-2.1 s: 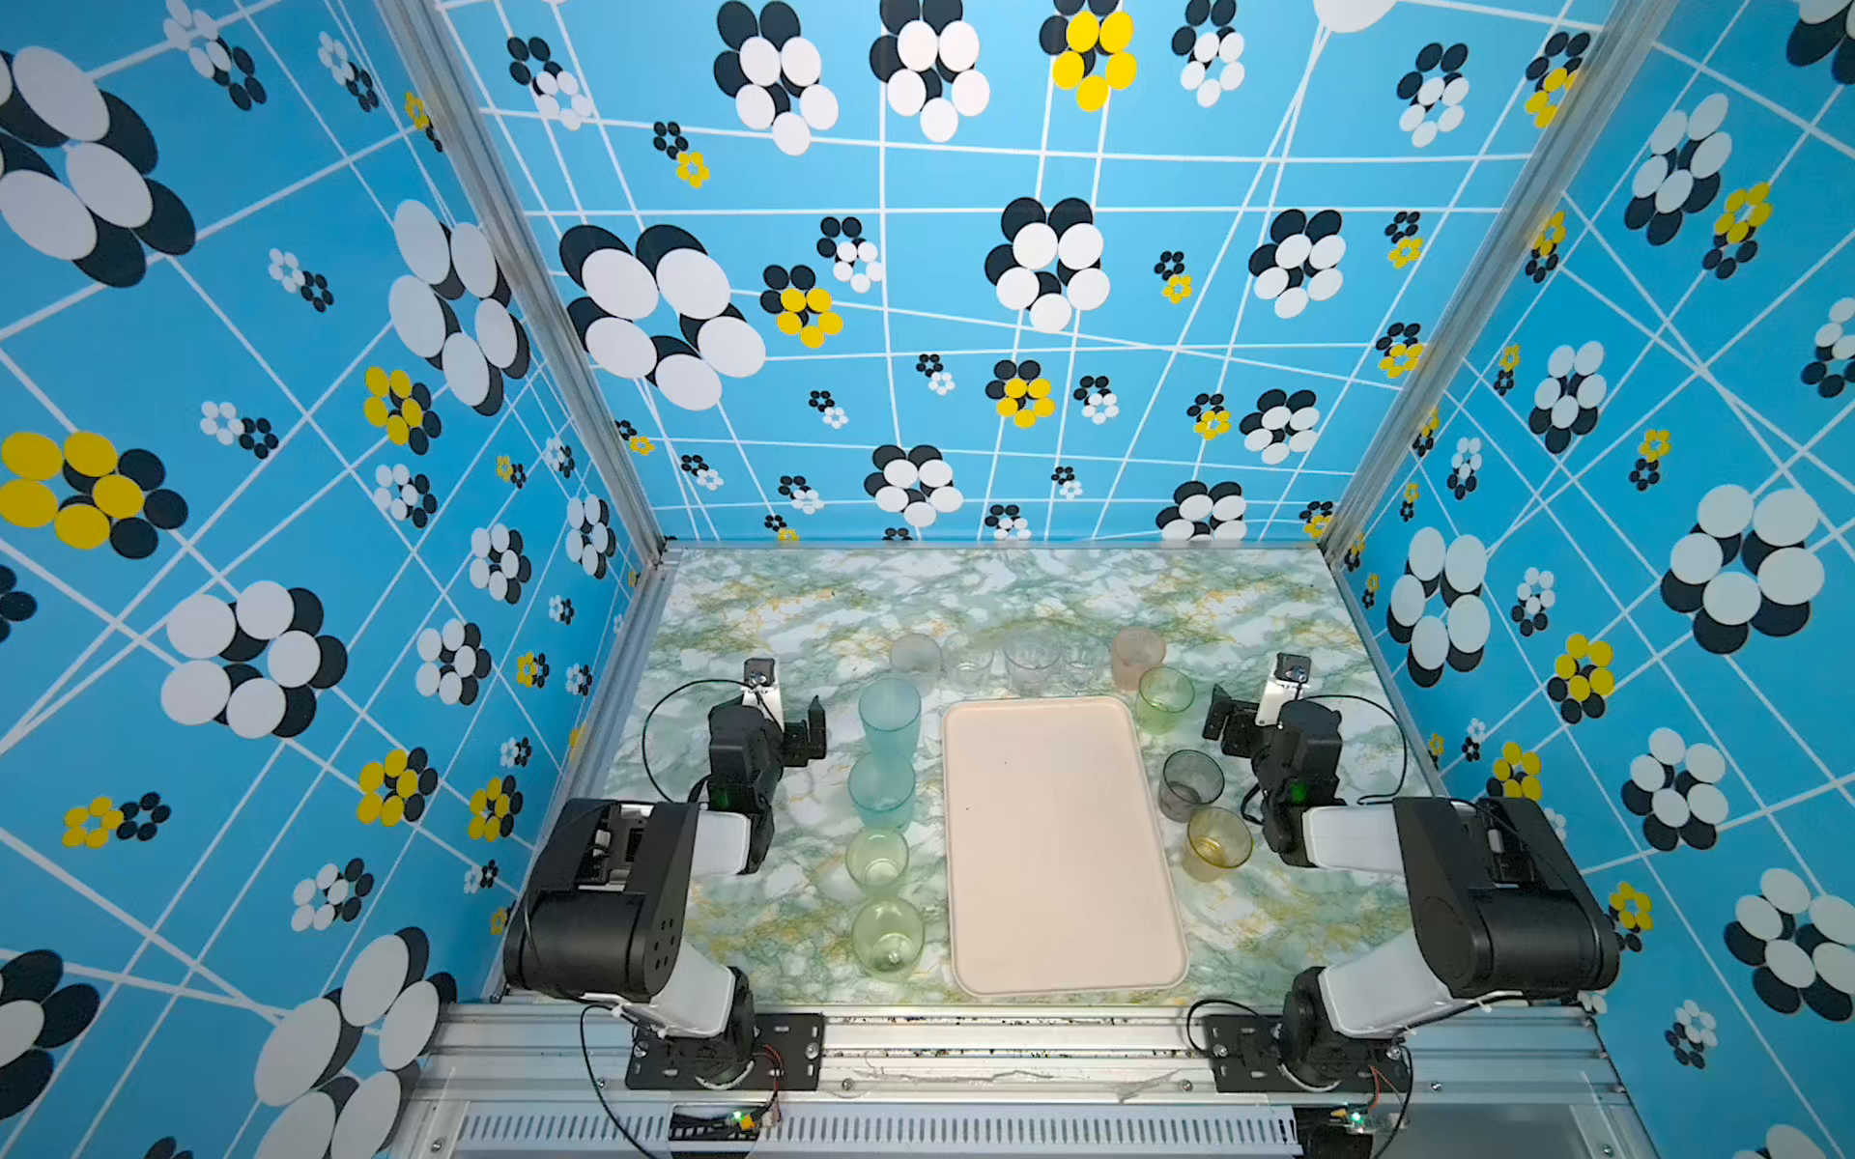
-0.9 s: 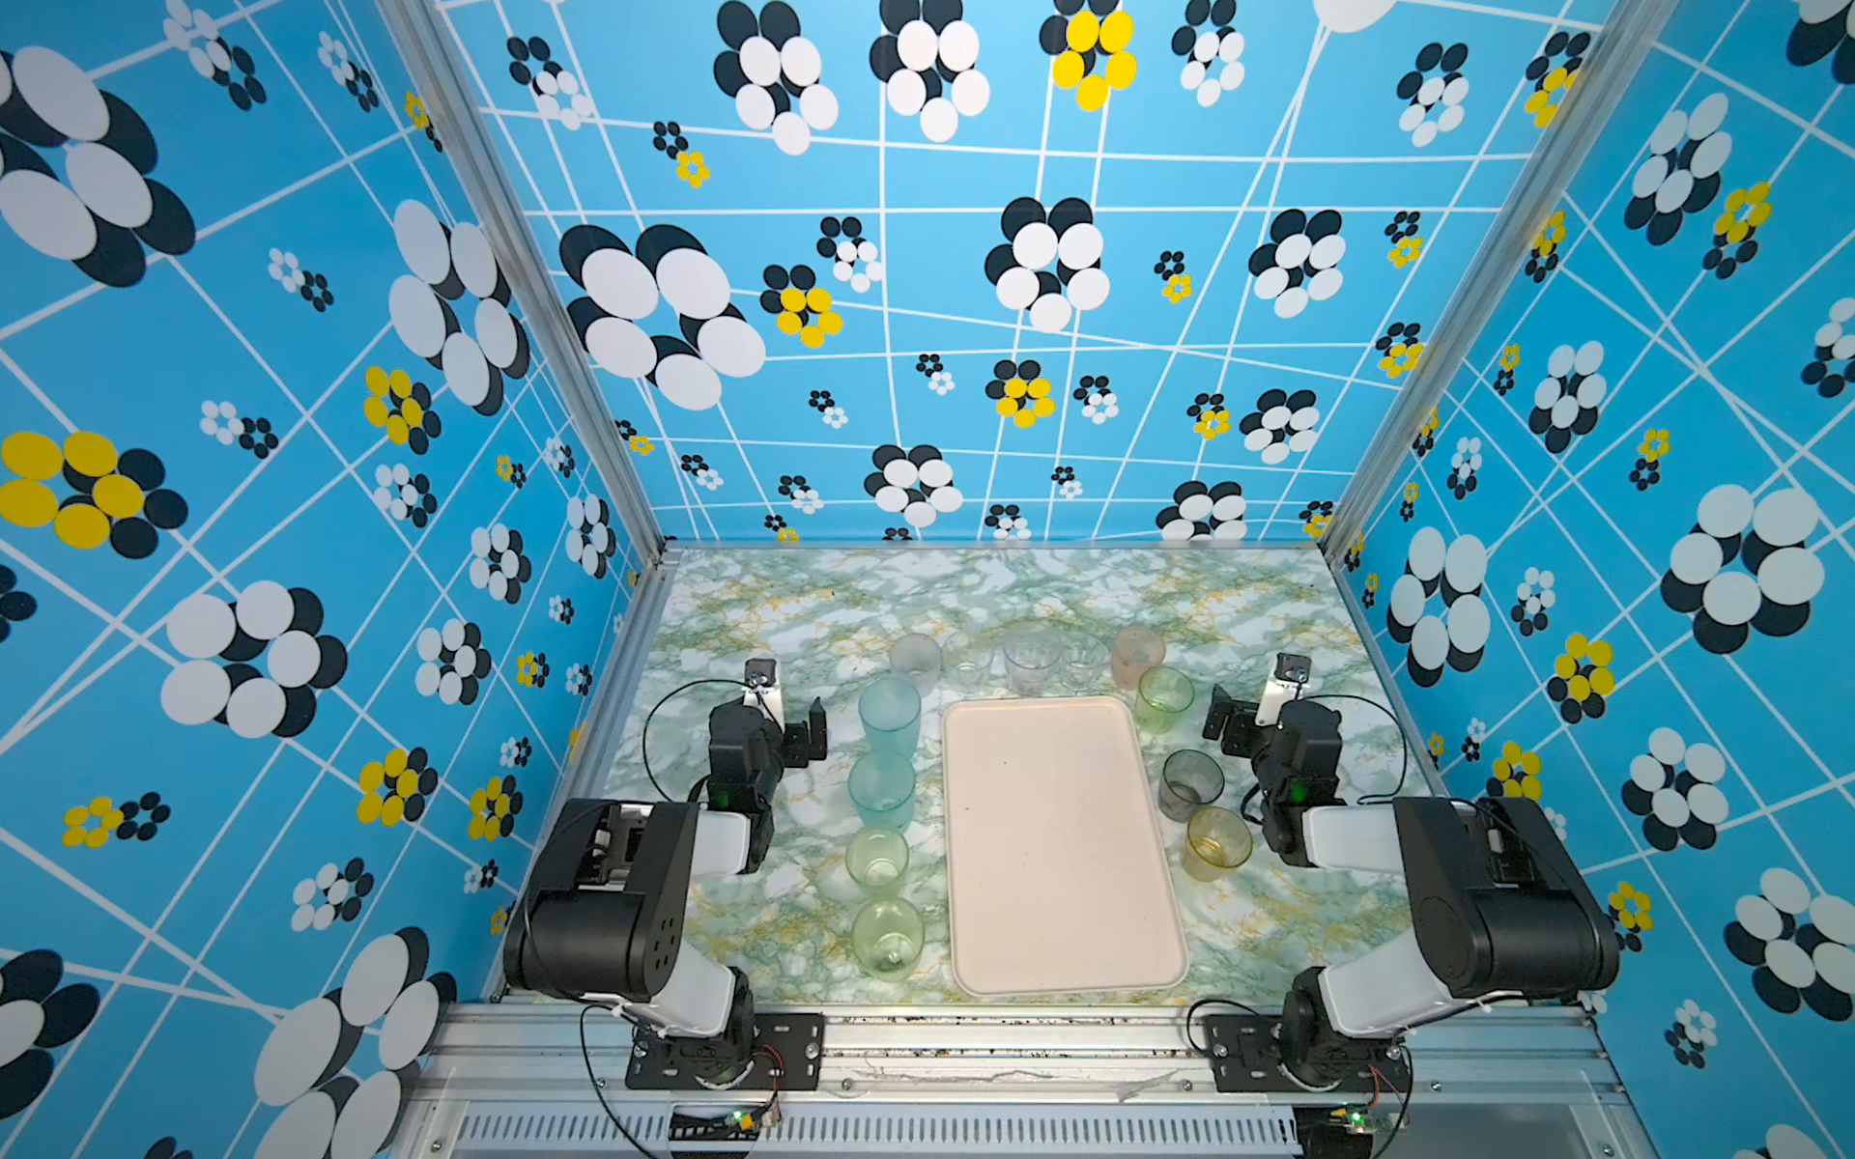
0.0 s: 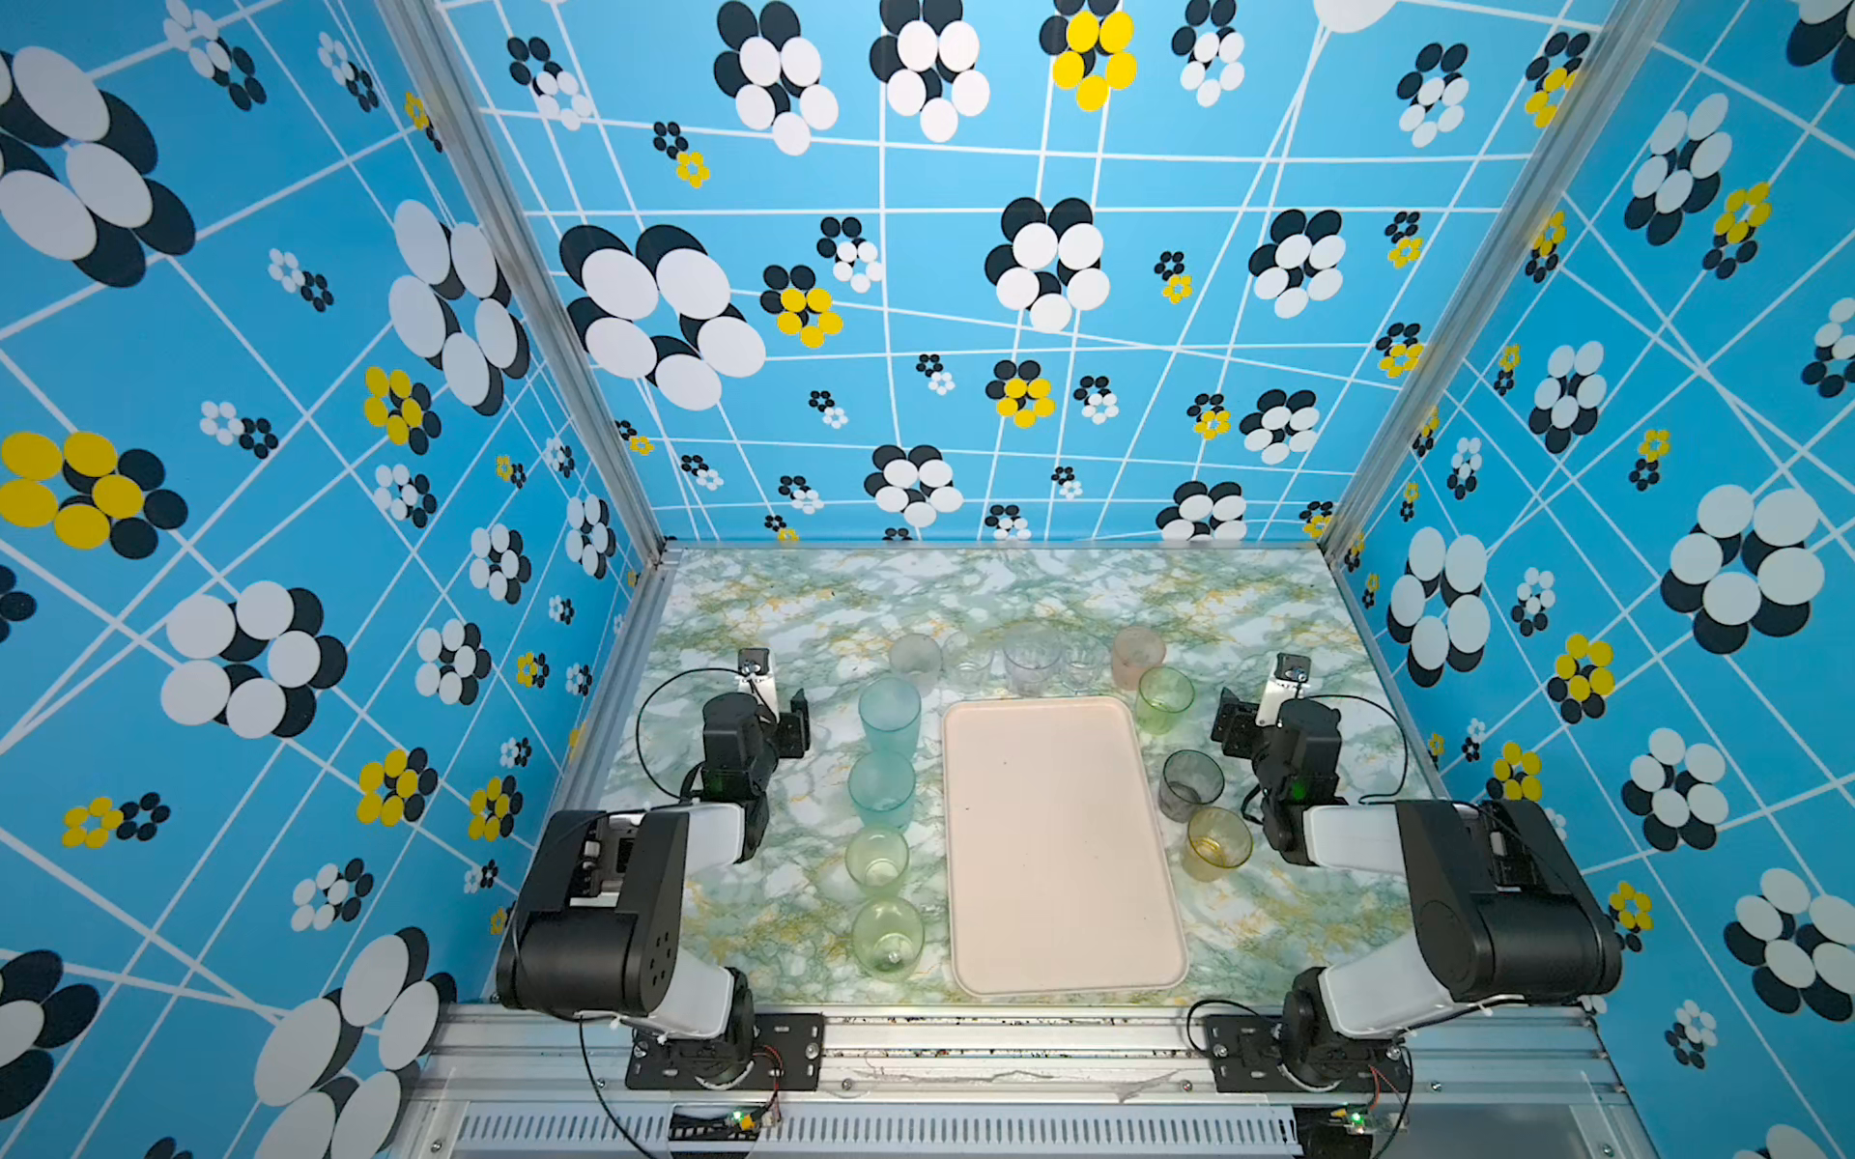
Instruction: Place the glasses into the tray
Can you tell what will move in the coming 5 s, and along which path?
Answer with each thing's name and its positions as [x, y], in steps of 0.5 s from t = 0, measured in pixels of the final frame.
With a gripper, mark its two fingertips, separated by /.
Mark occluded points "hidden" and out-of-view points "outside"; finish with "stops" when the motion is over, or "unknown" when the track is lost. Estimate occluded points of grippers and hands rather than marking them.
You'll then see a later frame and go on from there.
green glass: [1162, 698] [1162, 698] [1162, 698] [1162, 698] [1162, 698] [1162, 698] [1161, 696] [1159, 693] [1172, 672] [1053, 689] [990, 713]
robot's left gripper: [758, 692]/[801, 693] [744, 661]/[791, 656] [800, 659]/[847, 661] [852, 661]/[897, 668] stops
robot's right gripper: [1225, 691]/[1281, 700] [1259, 634]/[1311, 645] [1226, 637]/[1255, 643] [1192, 674]/[1207, 677] [1188, 676]/[1199, 679] [1189, 688]/[1200, 690] [1185, 690]/[1195, 692] [1186, 690]/[1189, 690] [1206, 671]/[1209, 671] [1081, 673]/[1083, 673] [1008, 699]/[1010, 698]

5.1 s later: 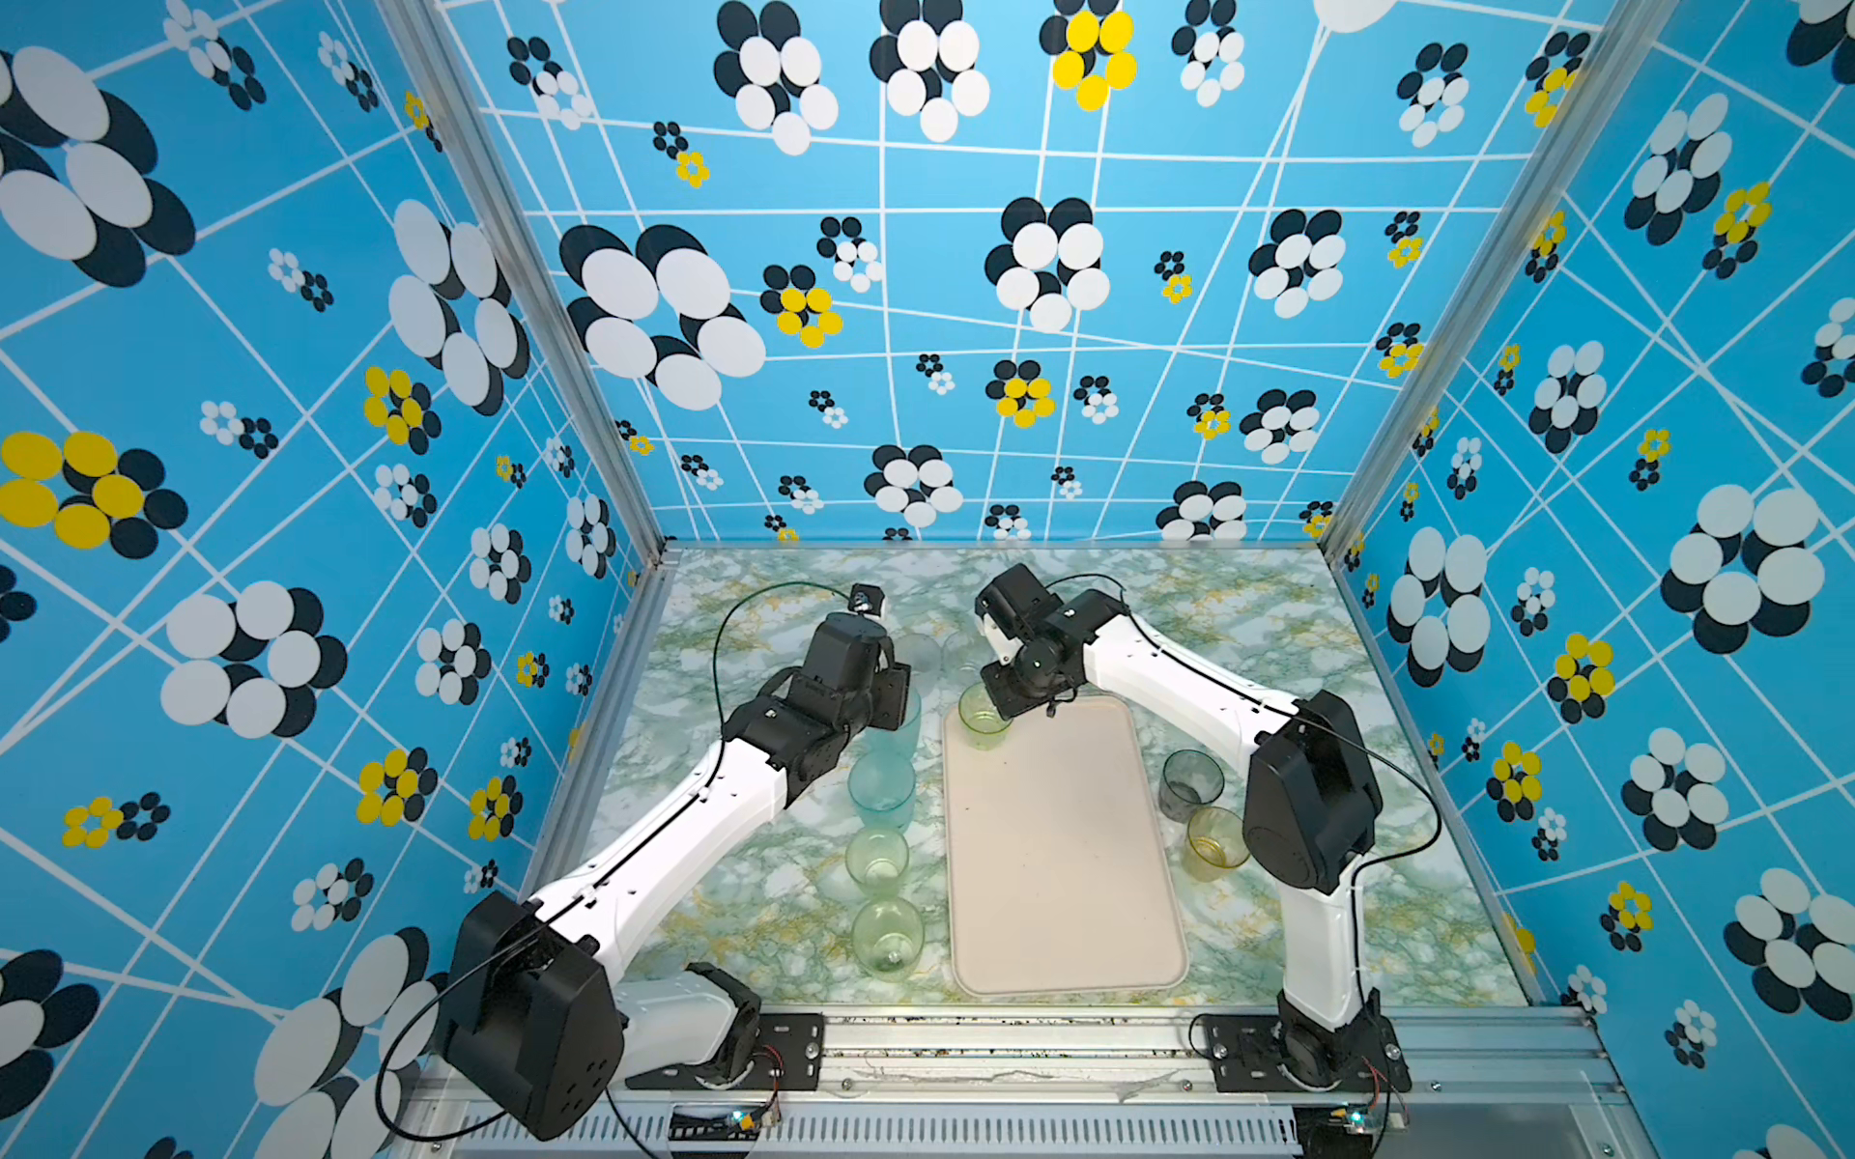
robot's left gripper: [858, 666]/[901, 673] [851, 670]/[895, 677] [840, 671]/[885, 678] [836, 680]/[880, 686] [824, 699]/[864, 705] [859, 724]/[898, 734] [922, 722]/[959, 735] [941, 715]/[978, 728] stops
robot's right gripper: [1006, 698]/[1008, 697] [1000, 700]/[1002, 699] [999, 701]/[1003, 699] [998, 701]/[1005, 698] [1022, 679]/[1042, 672] [1168, 717]/[1191, 717] [1210, 746]/[1230, 748] [1215, 754]/[1232, 756] [1216, 770]/[1232, 771] [1212, 778]/[1226, 779] [1213, 781]/[1222, 782]

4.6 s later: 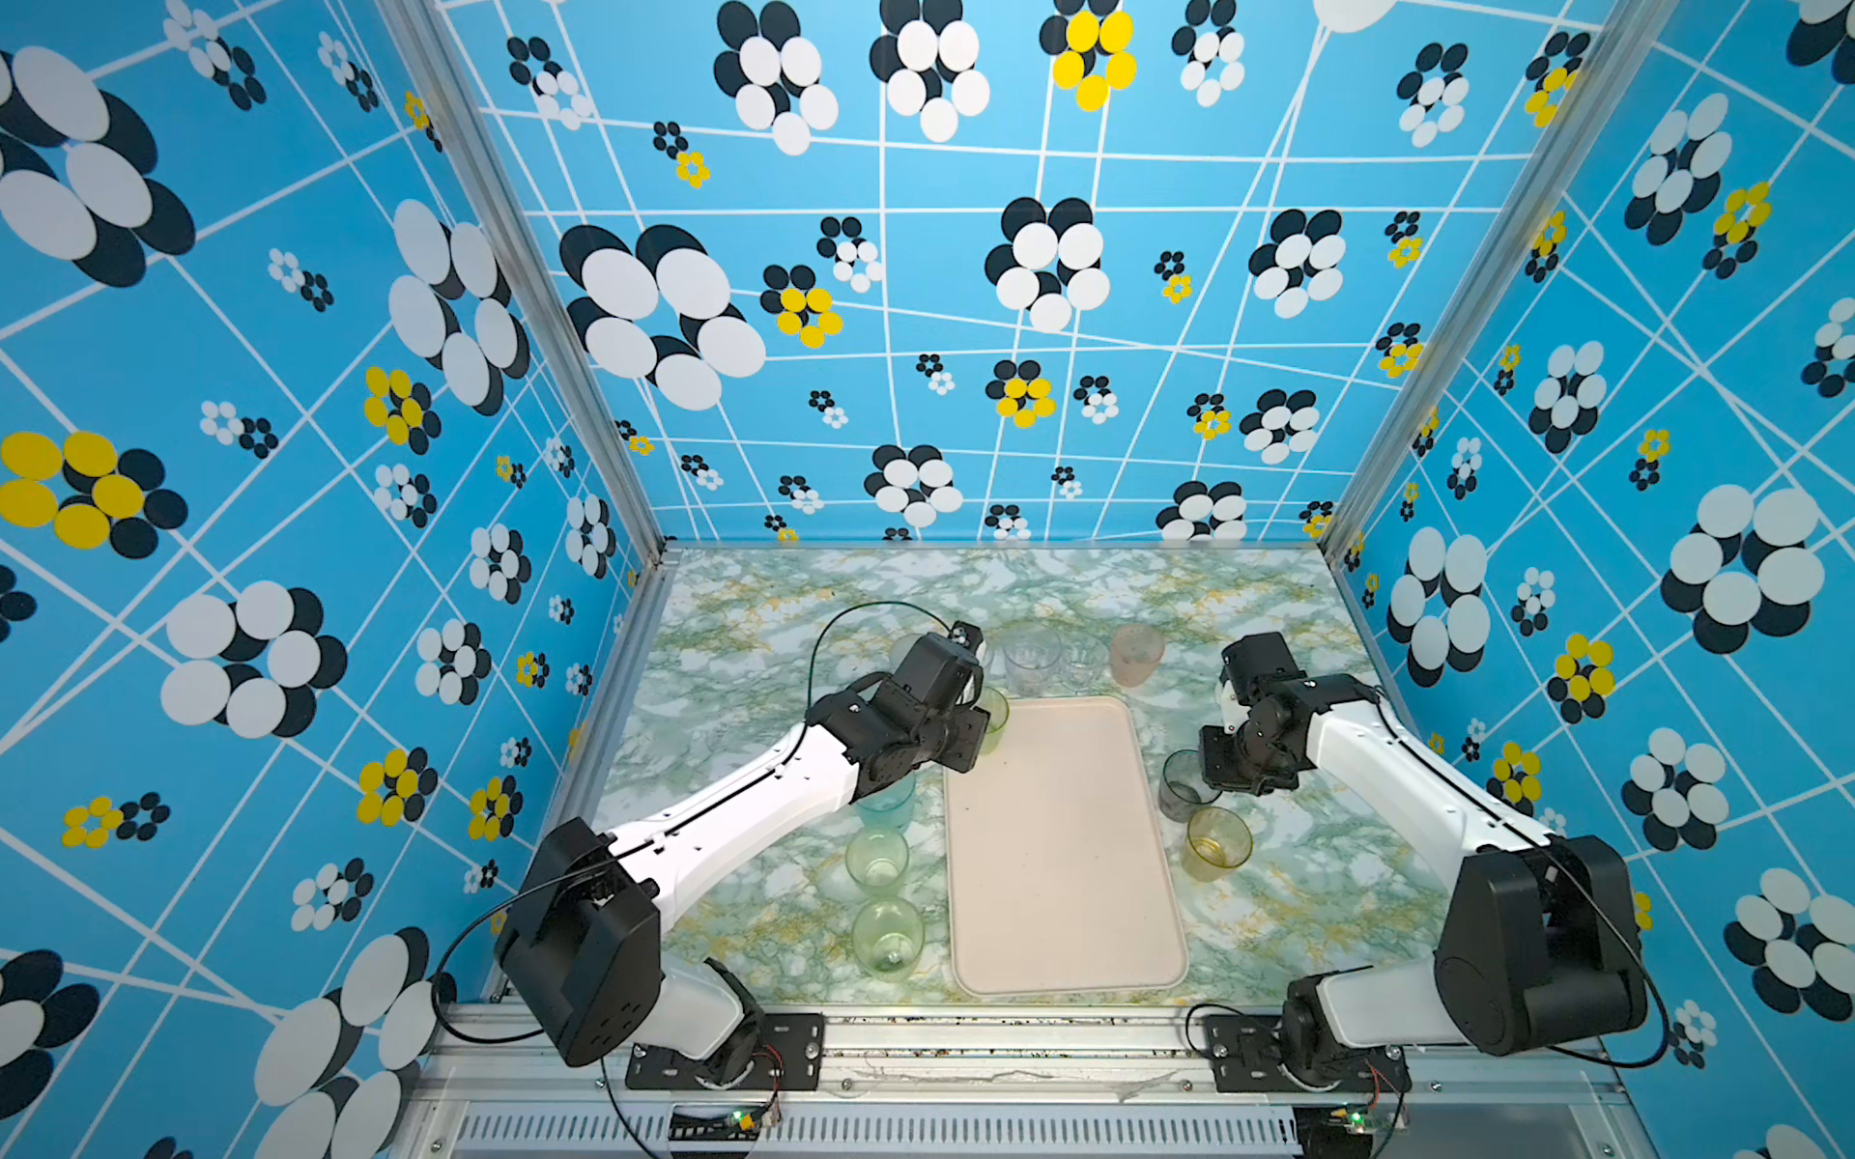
dark grey glass: [1188, 785] [1188, 785] [1186, 771] [1162, 724] [1093, 716] [1064, 713] [1055, 719] [1053, 719] [1052, 719] [1052, 719] hidden
robot's left gripper: [947, 715]/[983, 729] [947, 714]/[983, 729] [947, 714]/[982, 728] [947, 714]/[982, 728] [947, 713]/[982, 728] [943, 712]/[979, 726] [942, 709]/[979, 722] [940, 712]/[976, 726] [938, 712]/[974, 726] [937, 712]/[972, 725] [1025, 722]/[1046, 735]
robot's right gripper: [1212, 779]/[1225, 781] [1214, 781]/[1221, 782] [1215, 767]/[1217, 768] [1189, 724]/[1190, 724] [1117, 708]/[1118, 708] [1086, 702]/[1087, 702] [1079, 706]/[1080, 706] [1075, 704]/[1076, 704] [1072, 705]/[1080, 703] [1072, 703]/[1091, 700] [1203, 686]/[1233, 690]

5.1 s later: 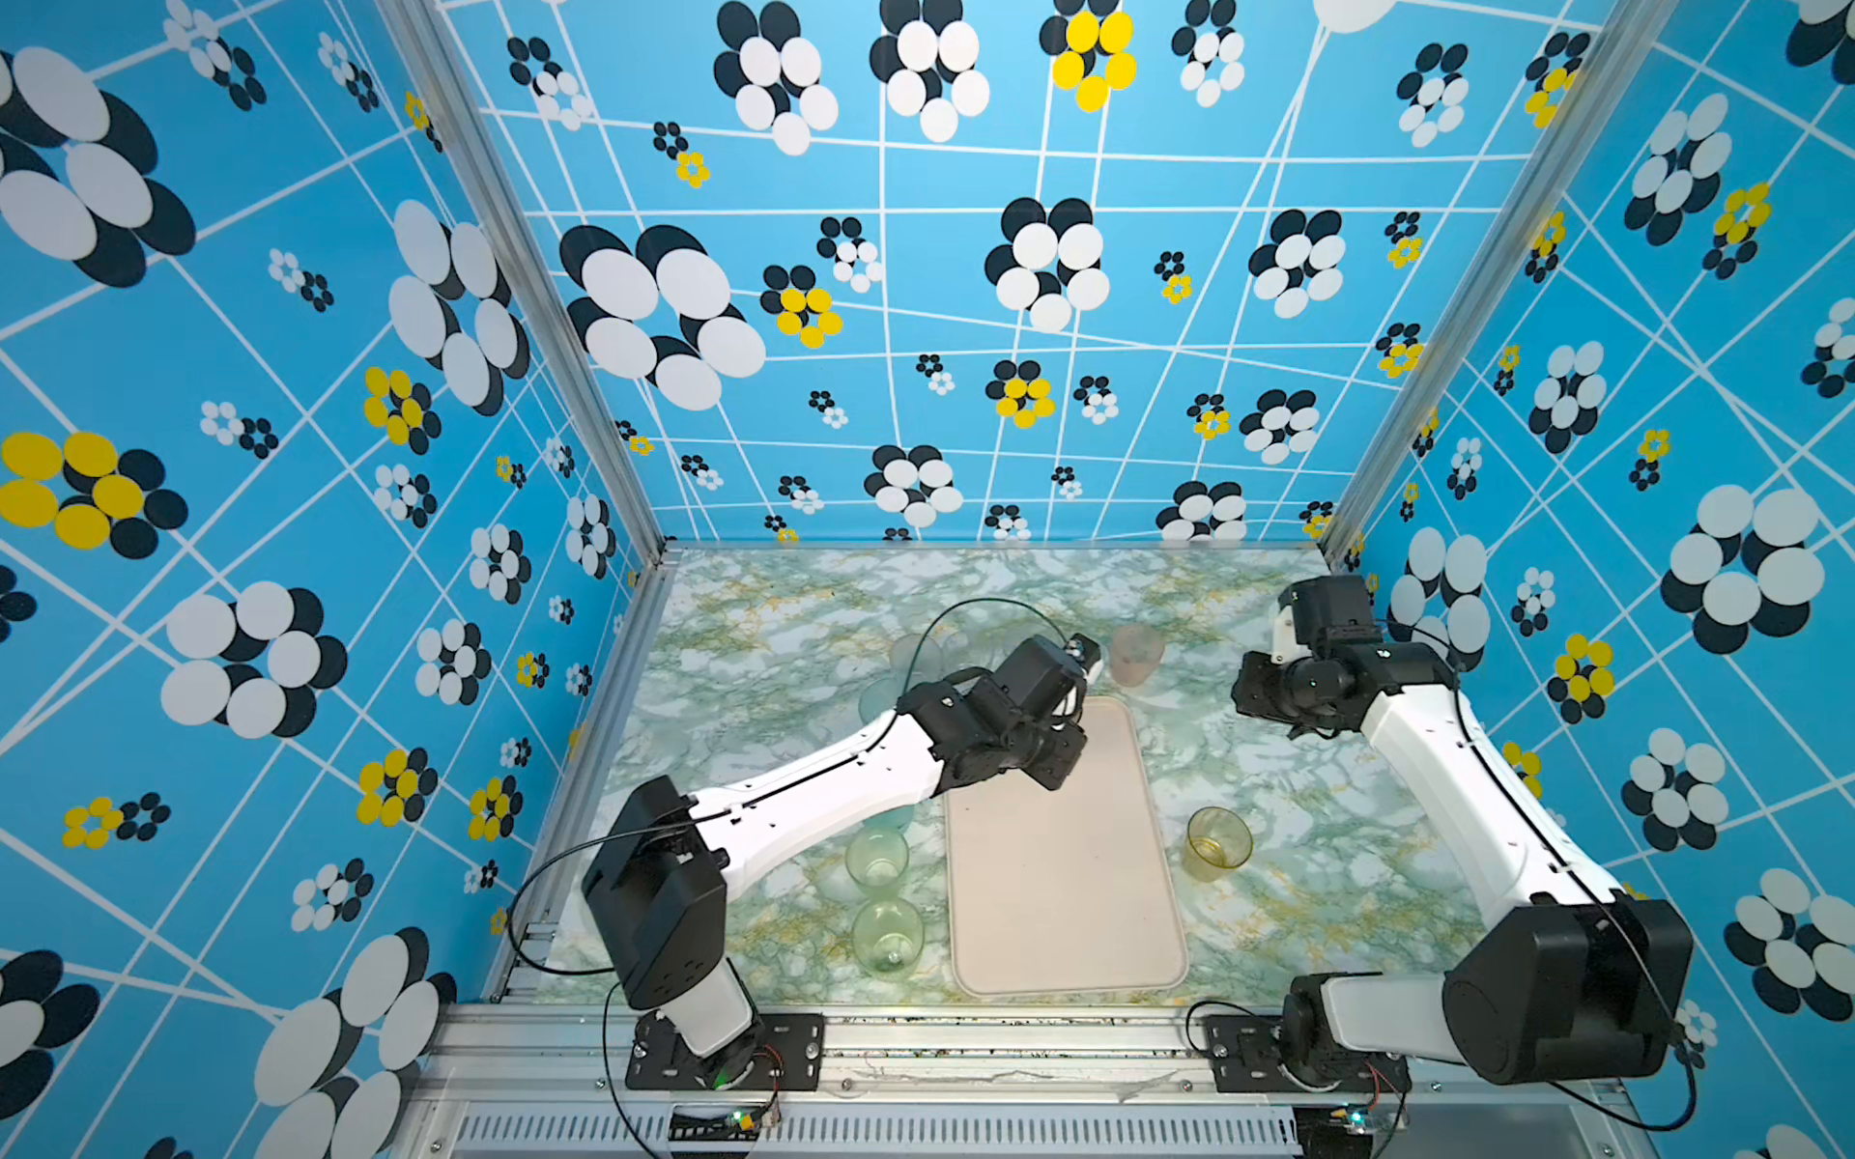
amber glass: [1214, 843] [1214, 843] [1214, 843] [1214, 843] [1214, 843] [1212, 846] [1207, 841] [1180, 789] [1140, 734] [1119, 713] [1114, 713]
robot's left gripper: [1058, 732]/[1078, 746] [1180, 800]/[1198, 819] [1194, 812]/[1212, 831] [1196, 817]/[1212, 833] [1196, 814]/[1209, 828] [1194, 818]/[1200, 825] [1194, 812]/[1195, 814] [1179, 775]/[1180, 776] [1116, 704]/[1117, 705] [1109, 693]/[1109, 694] [1101, 689]/[1101, 689]
robot's right gripper: [1233, 693]/[1263, 700] [1269, 712]/[1298, 726] [1261, 706]/[1290, 721] [1260, 707]/[1287, 720] [1256, 708]/[1282, 721] [1252, 711]/[1278, 724] stops

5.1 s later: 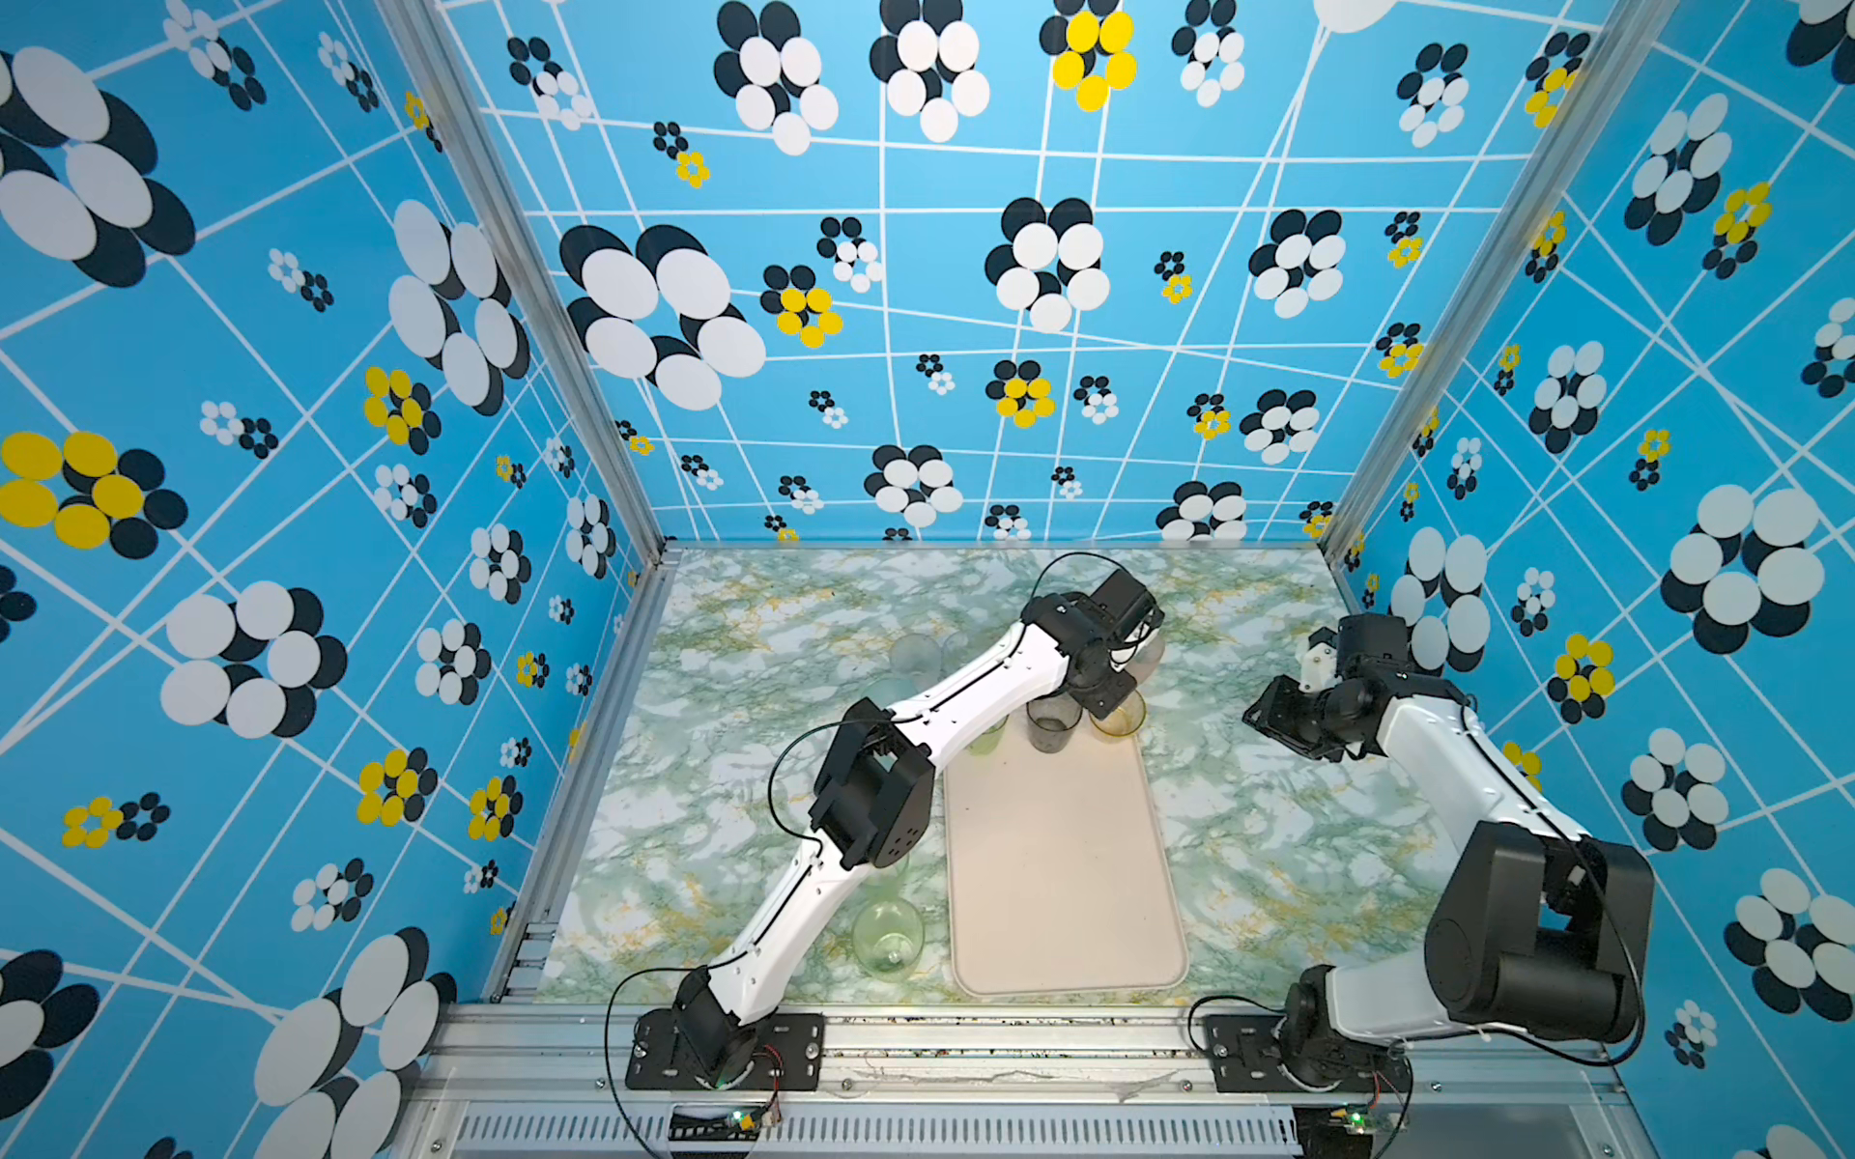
robot's left gripper: [1101, 690]/[1101, 690] [1098, 691]/[1099, 692] [1093, 691]/[1100, 697] [1088, 687]/[1099, 697] [1094, 677]/[1106, 689] [1094, 673]/[1106, 684] [1036, 652]/[1051, 663] [889, 694]/[910, 701] [834, 725]/[858, 730] [808, 729]/[834, 732] [795, 730]/[821, 733]
robot's right gripper: [1245, 717]/[1267, 729] [1243, 717]/[1265, 730] [1240, 718]/[1262, 731] [1238, 719]/[1261, 731] [1238, 719]/[1260, 731] [1231, 719]/[1253, 731] [1198, 724]/[1223, 730] [1116, 824]/[1136, 814] [1021, 907]/[1038, 890] [942, 932]/[960, 913] [910, 925]/[928, 906]

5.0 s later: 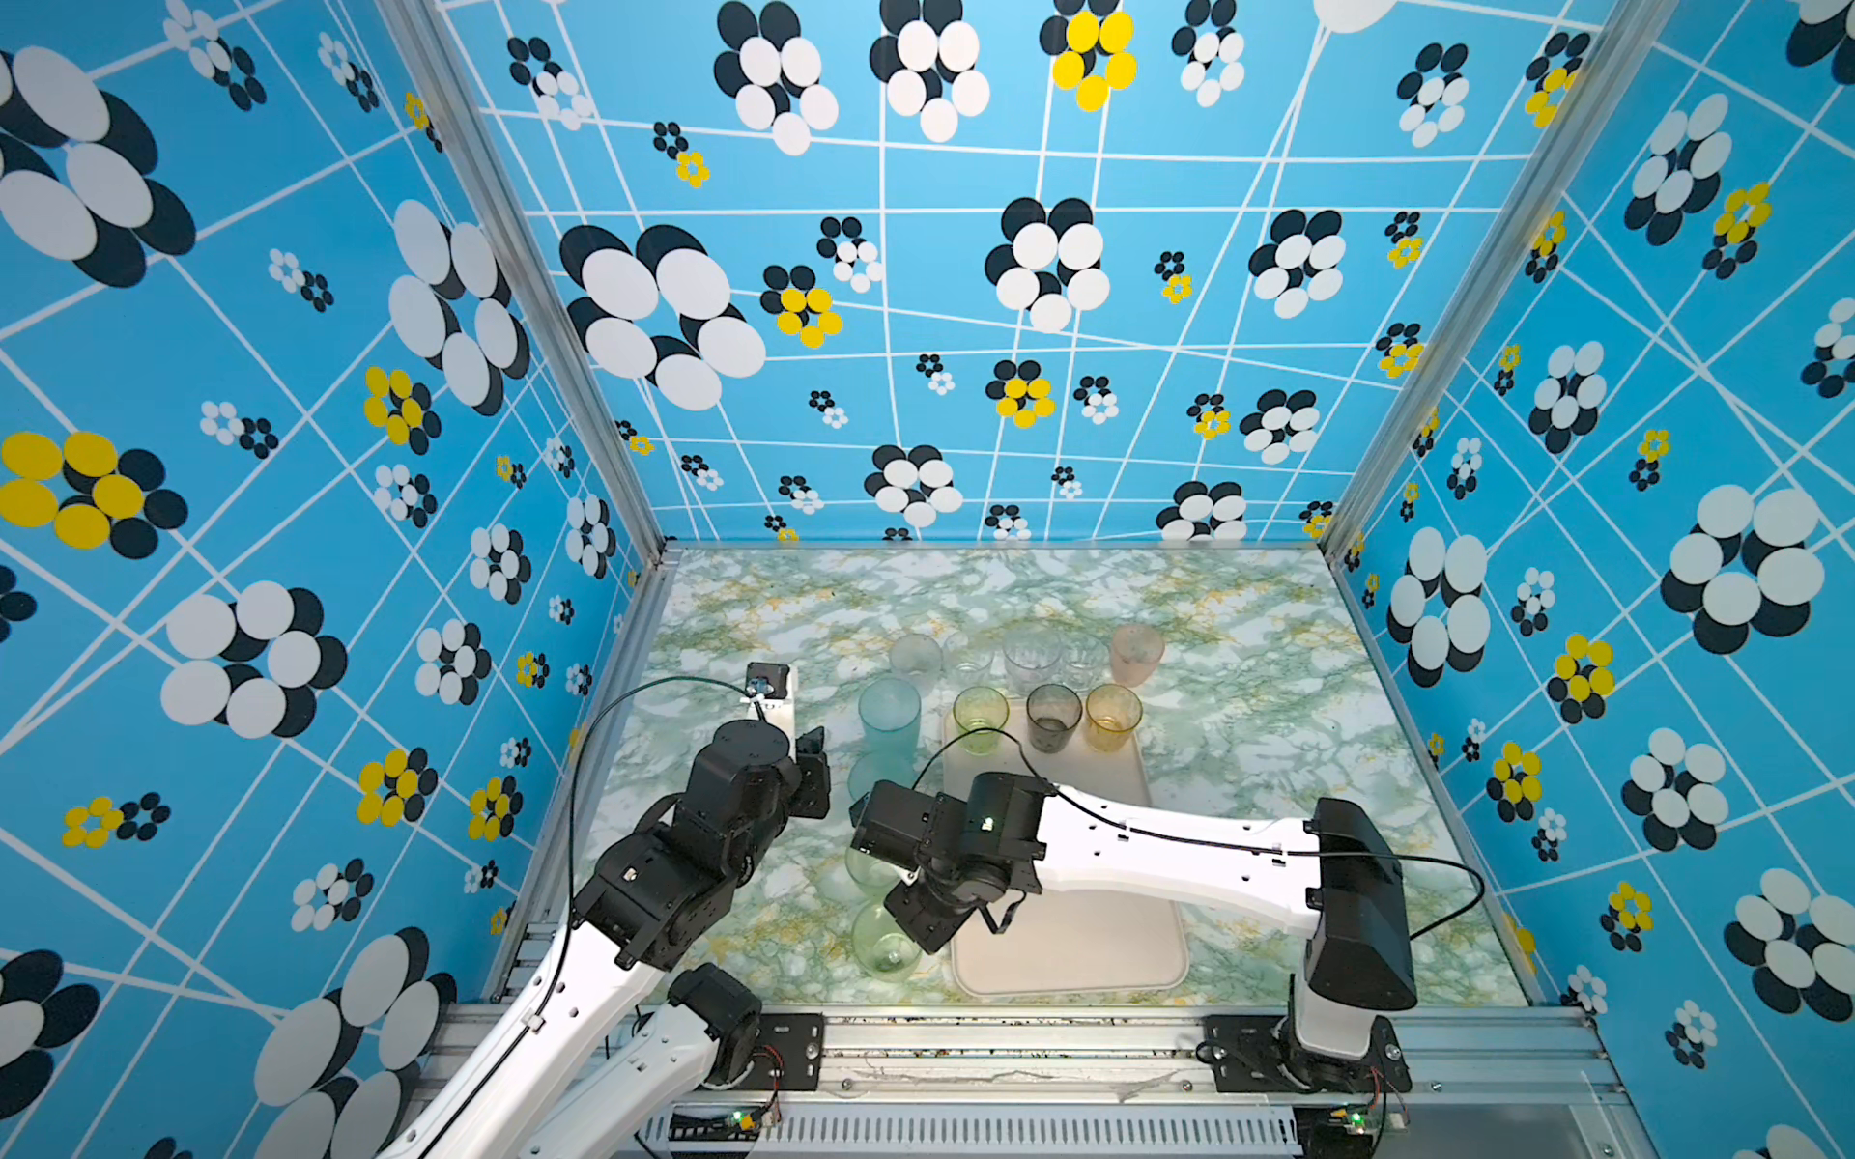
pale green glass: [887, 936] [887, 936] [888, 937] [893, 940] [922, 901] [966, 832] [971, 815] [975, 797] [980, 782] stops
robot's right gripper: [911, 926]/[929, 906] [911, 921]/[928, 902] [906, 926]/[921, 910] [914, 918]/[917, 916] [926, 888]/[927, 887] [1000, 802]/[1001, 801] [1015, 780]/[1016, 780] [999, 760]/[1000, 760] stops

